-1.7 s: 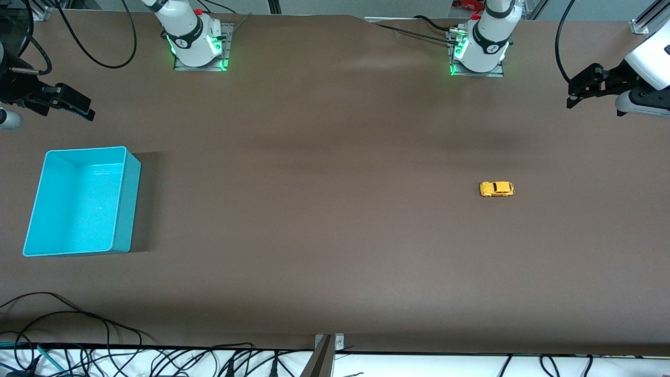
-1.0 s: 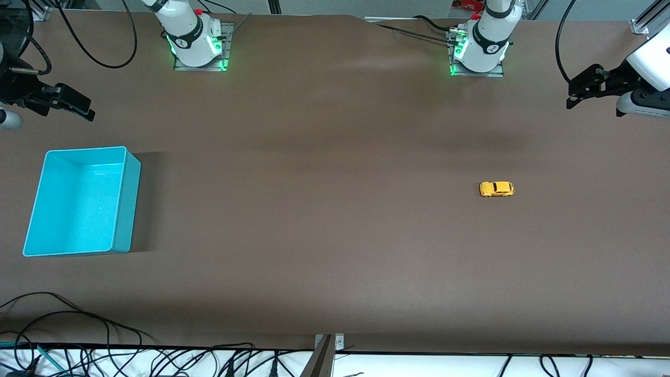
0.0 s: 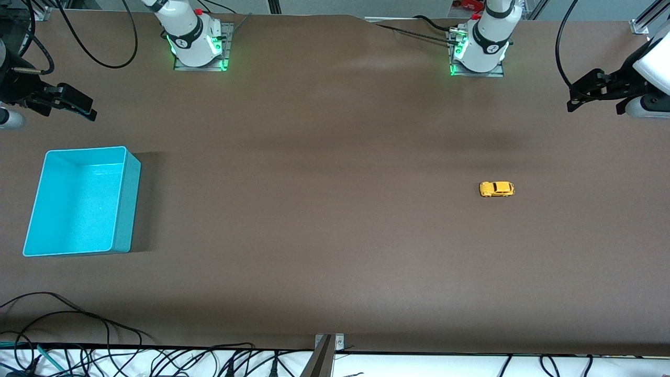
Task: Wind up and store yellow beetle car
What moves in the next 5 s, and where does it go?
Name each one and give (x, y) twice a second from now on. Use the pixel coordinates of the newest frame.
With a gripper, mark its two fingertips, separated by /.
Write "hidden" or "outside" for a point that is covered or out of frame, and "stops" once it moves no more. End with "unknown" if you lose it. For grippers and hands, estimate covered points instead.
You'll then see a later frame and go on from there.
robot's left gripper: (571, 107)/(616, 109) (571, 107)/(615, 109) (565, 115)/(608, 118) (564, 135)/(606, 136) (562, 145)/(602, 145) (566, 146)/(606, 146) (542, 169)/(577, 169) (525, 179)/(557, 179) (510, 177)/(539, 180) (503, 167)/(526, 186) (505, 168)/(514, 195)

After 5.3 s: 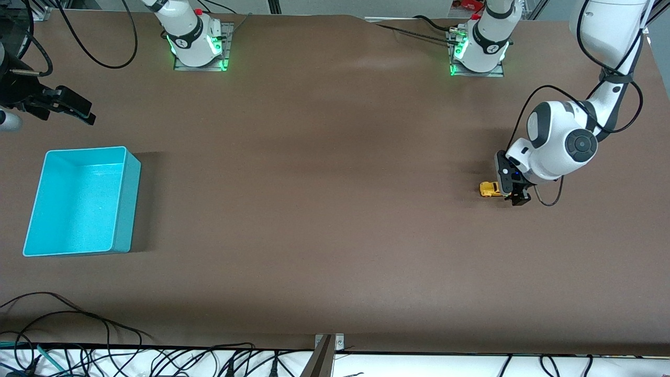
yellow beetle toy car: (497, 190) (497, 190) (497, 190) (498, 190) (507, 189) (528, 189) (540, 189) (537, 189) (485, 189) (368, 184) (249, 179)
robot's left gripper: (503, 172)/(508, 198) (501, 176)/(504, 199) (501, 183)/(502, 195) (501, 183)/(502, 195) (509, 183)/(511, 195) (529, 183)/(531, 194) (544, 182)/(546, 194) (543, 182)/(546, 200) (542, 182)/(546, 207) (544, 184)/(548, 209) (556, 188)/(563, 214)

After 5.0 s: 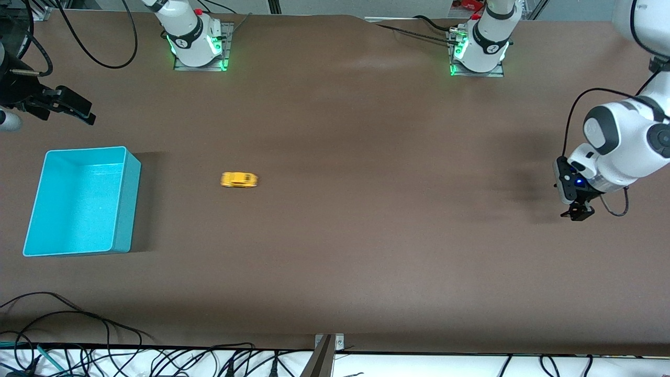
yellow beetle toy car: (240, 179) (165, 177) (159, 176) (157, 176) (157, 176) (157, 176) (157, 176) (157, 176) (156, 175) (150, 169) (130, 170)
robot's left gripper: (557, 188)/(564, 215) (575, 179)/(583, 209) (586, 167)/(602, 198) (591, 146)/(619, 177) (599, 122)/(639, 146) (587, 112)/(631, 124) stops
robot's right gripper: (49, 117)/(91, 120) (49, 117)/(91, 120) (49, 118)/(91, 122) (65, 135)/(102, 145) (101, 152)/(130, 167) (125, 154)/(142, 175) (142, 156)/(148, 182) (153, 164)/(154, 189) (156, 171)/(156, 183) (152, 166)/(152, 179) (122, 165)/(123, 180)

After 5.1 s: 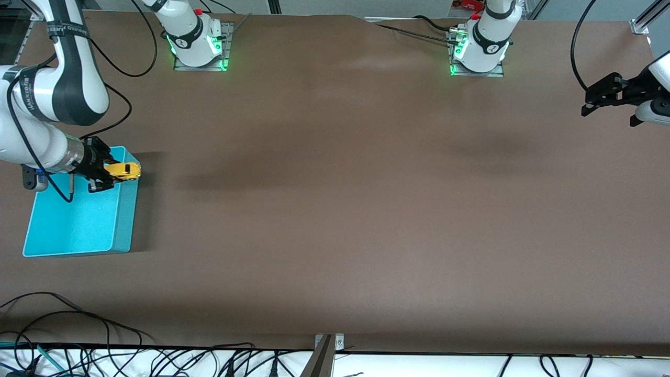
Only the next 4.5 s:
yellow beetle toy car: (122, 171) (110, 178) (97, 185) (102, 186) stops
robot's right gripper: (117, 165)/(118, 180) (93, 172)/(95, 186) (92, 180)/(95, 194) (98, 183)/(100, 196) (93, 178)/(98, 204) (69, 173)/(82, 203) (50, 176)/(73, 201) (38, 179)/(75, 189) (72, 144)/(111, 148) (59, 129)/(100, 133)

